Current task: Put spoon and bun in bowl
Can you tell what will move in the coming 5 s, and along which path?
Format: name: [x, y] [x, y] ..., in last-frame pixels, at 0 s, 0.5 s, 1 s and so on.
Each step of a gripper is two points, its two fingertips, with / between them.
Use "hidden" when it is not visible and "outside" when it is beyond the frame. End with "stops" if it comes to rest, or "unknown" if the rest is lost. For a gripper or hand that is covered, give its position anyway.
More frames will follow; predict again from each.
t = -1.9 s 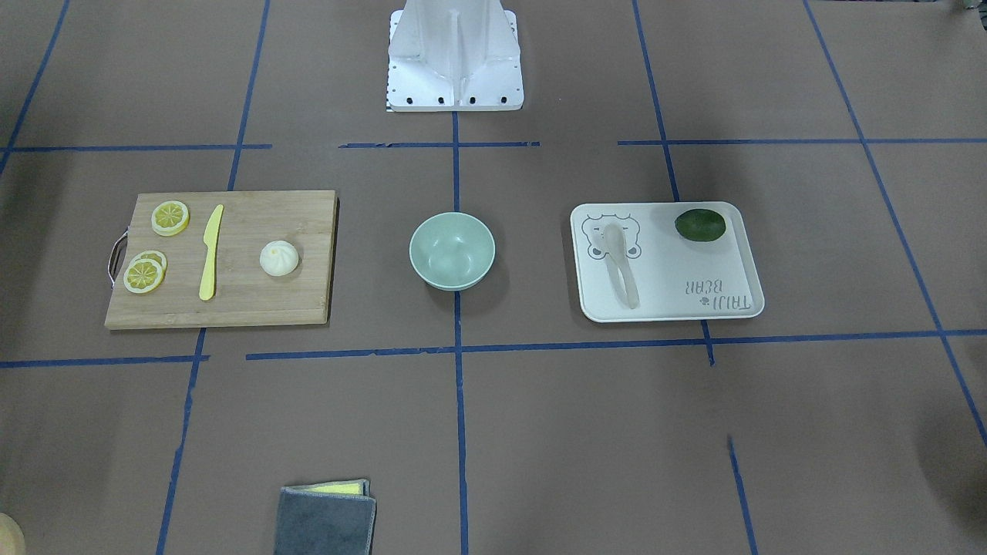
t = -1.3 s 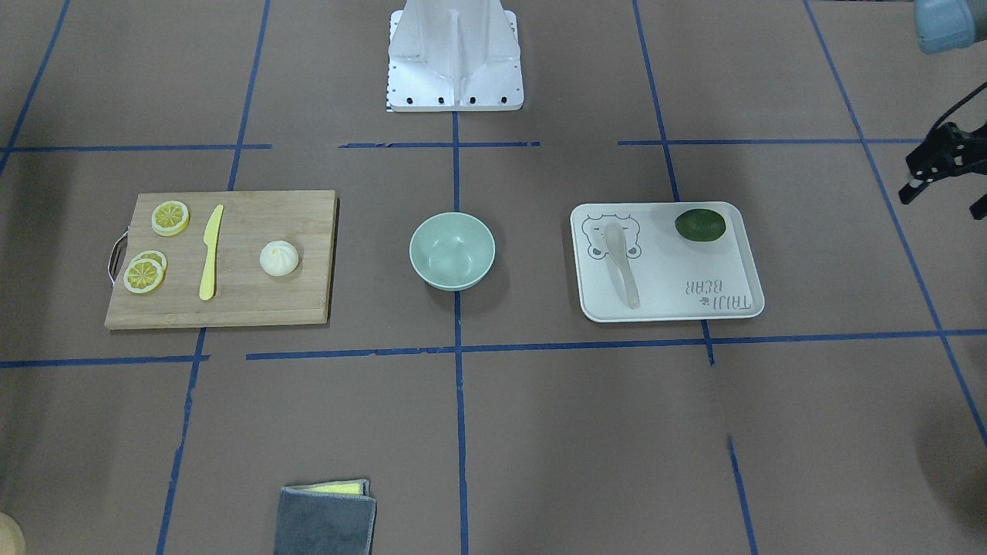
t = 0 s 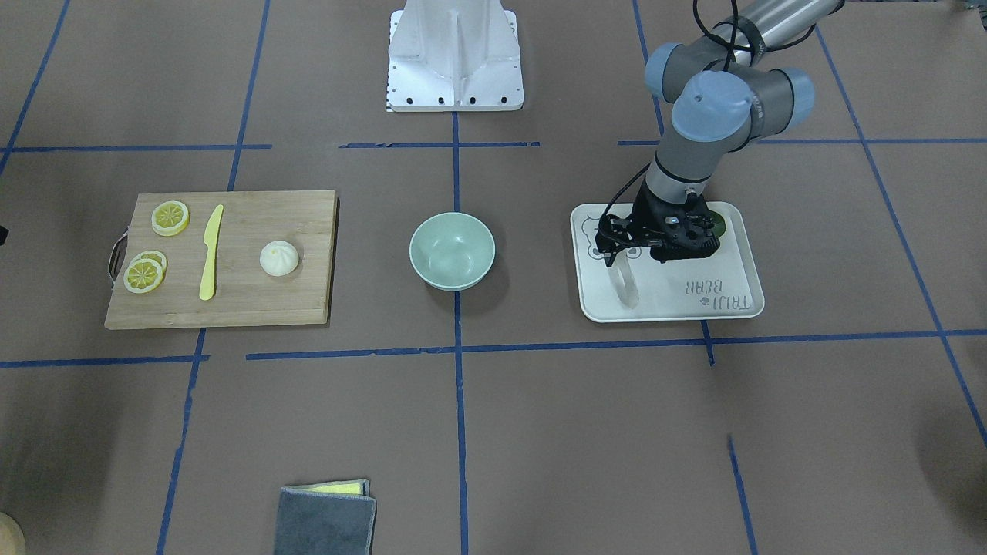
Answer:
white spoon: [620, 264] [620, 264] [620, 264] [620, 264] [623, 265] [621, 264] [618, 263] [612, 261] [595, 258] [541, 259] [479, 260]
round white bun: [279, 257] [279, 257] [279, 257] [279, 257] [279, 257] [279, 257] [279, 257] [277, 258] [269, 261] [242, 259] [211, 254]
robot's left gripper: [659, 259]/[610, 262] [648, 262]/[604, 266] [644, 268]/[605, 271] [634, 271]/[612, 272] [634, 272]/[626, 272] [647, 263]/[637, 264] [619, 266]/[610, 268] [617, 266]/[607, 268] [600, 262]/[590, 264] [532, 257]/[523, 259] [481, 265]/[471, 267]
robot's right gripper: [1, 240]/outside [95, 248]/[33, 253] [125, 246]/[63, 251] [130, 245]/[68, 251] [170, 247]/[109, 252] [273, 244]/[216, 247] [309, 250]/[255, 251] [303, 256]/[259, 256] [275, 261]/[266, 261] [240, 254]/[231, 254] [215, 254]/[209, 254]

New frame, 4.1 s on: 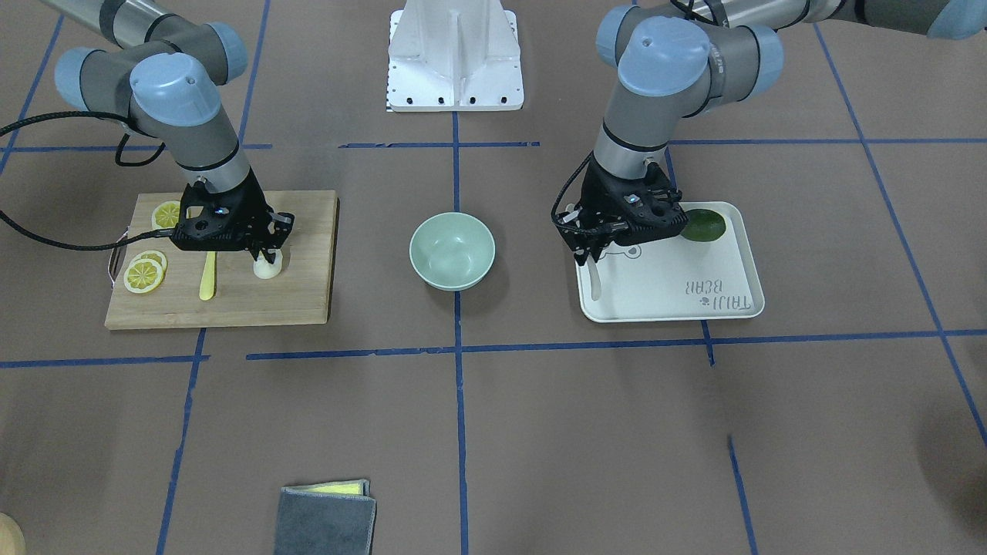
white spoon: [591, 257] [528, 259] [477, 260] [467, 260] [462, 273] [460, 273] [460, 273] [460, 273] [460, 273] [465, 271] [469, 270]
round white bun: [267, 262] [235, 258] [211, 254] [210, 253] [227, 250] [288, 237] [382, 236] [412, 236] [429, 236] [433, 243] [436, 250]
robot's left gripper: [590, 260]/[580, 262] [515, 259]/[506, 262] [477, 264]/[468, 266] [471, 257]/[455, 260] [494, 253]/[445, 263] [562, 248]/[506, 257] [653, 234]/[590, 237] [732, 237]/[664, 240] [762, 241]/[692, 244] [764, 242]/[694, 245] [771, 242]/[701, 245]
robot's right gripper: [270, 261]/[262, 260] [232, 254]/[223, 254] [214, 253]/[208, 253] [215, 251]/[209, 251] [225, 250]/[219, 250] [289, 236]/[283, 236] [386, 231]/[380, 231] [434, 236]/[428, 236] [456, 232]/[420, 232] [472, 227]/[416, 227] [473, 227]/[416, 227]

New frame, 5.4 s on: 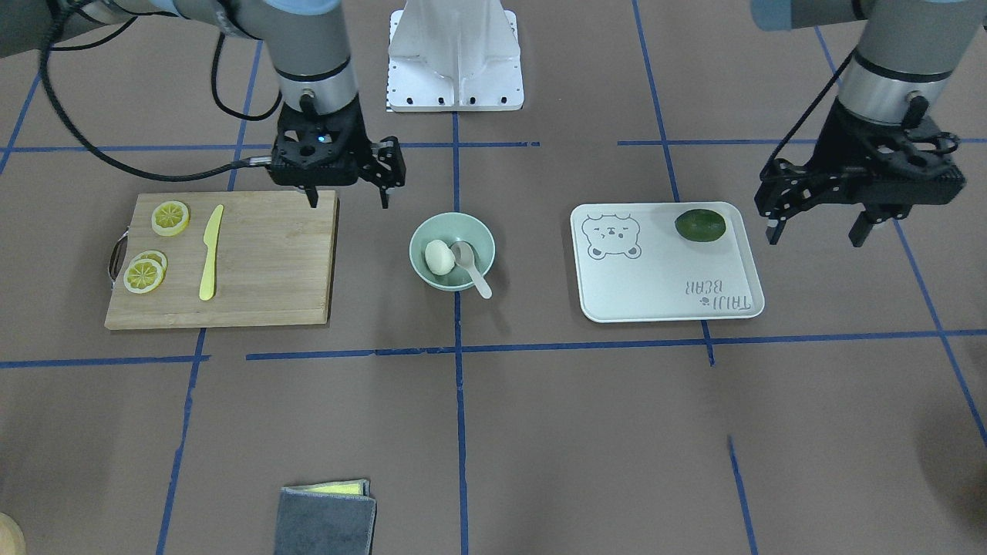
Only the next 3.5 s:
robot's left gripper: [845, 239]/[769, 238] outside/[931, 212] outside outside outside outside outside outside
robot's right gripper: [385, 207]/[320, 206] [176, 224]/[101, 229] outside outside outside outside outside outside

